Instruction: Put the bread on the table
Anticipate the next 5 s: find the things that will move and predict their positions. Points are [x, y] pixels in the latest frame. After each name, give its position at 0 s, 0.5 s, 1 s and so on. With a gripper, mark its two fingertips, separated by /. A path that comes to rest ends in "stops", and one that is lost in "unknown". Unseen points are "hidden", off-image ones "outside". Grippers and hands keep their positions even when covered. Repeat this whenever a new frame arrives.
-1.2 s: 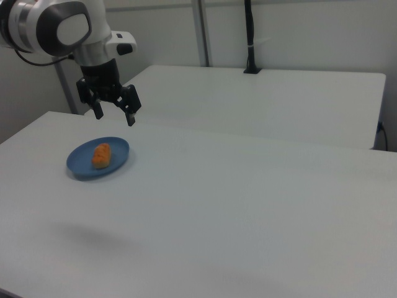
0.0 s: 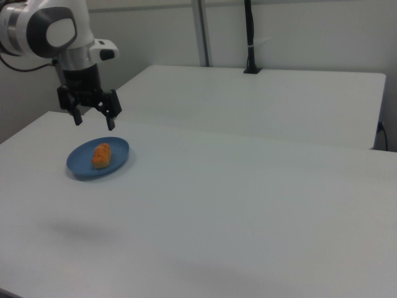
small orange bread loaf: [102, 156] [102, 156] [102, 156] [102, 156] [102, 156] [102, 156] [102, 155] [101, 149] [109, 141] [124, 130] [140, 122]
gripper: [112, 128]/[82, 124] [98, 119]/[68, 116] [101, 114]/[73, 114] [108, 128]/[82, 129] [111, 142]/[88, 144] [112, 151]/[89, 152] [111, 154]/[94, 155] [107, 155]/[99, 156] [103, 127]/[94, 128] [108, 107]/[99, 107] [146, 124]/[137, 122]

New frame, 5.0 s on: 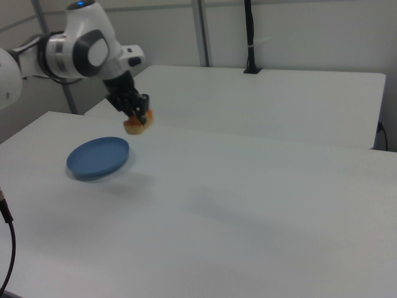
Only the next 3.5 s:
small orange bread loaf: [138, 120] [163, 141] [188, 162] [201, 172] stops
gripper: [142, 122]/[134, 121] [180, 144]/[172, 143] [201, 166]/[192, 165] [208, 174]/[198, 172] [212, 156]/[188, 154] [174, 129]/[152, 121] [121, 115]/[99, 103] [123, 119]/[96, 111]

